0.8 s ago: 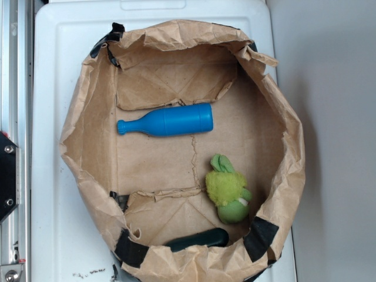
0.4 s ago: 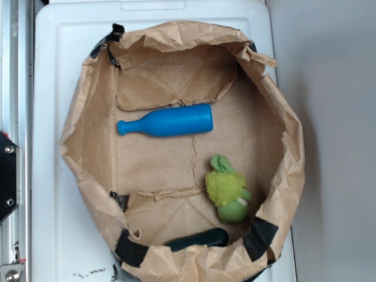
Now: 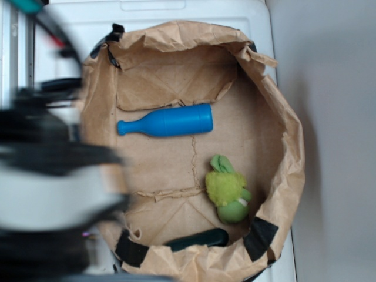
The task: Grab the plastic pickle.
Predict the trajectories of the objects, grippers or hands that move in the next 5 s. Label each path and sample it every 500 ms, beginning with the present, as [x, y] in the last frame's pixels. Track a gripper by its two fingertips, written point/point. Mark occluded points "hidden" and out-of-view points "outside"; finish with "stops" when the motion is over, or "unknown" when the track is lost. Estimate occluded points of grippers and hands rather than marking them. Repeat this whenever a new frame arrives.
robot gripper: outside [203, 206]/[237, 195] [148, 174]/[180, 168] [131, 160]/[160, 154] [147, 174]/[173, 167] [152, 211]/[178, 205] [155, 245]/[181, 240] [165, 266]/[193, 261] [179, 273]/[206, 268] [173, 271]/[200, 266] [169, 273]/[196, 268]

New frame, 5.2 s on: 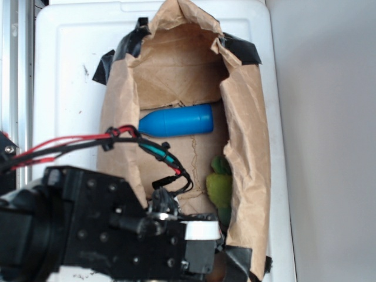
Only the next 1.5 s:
brown paper bag: [184, 155] [194, 160] [193, 160] [191, 157]
green plush toy: [227, 190] [235, 193] stops
robot gripper: [170, 279]/[197, 274] [207, 281]/[234, 278] [211, 279]/[237, 276] [201, 256]/[228, 251]

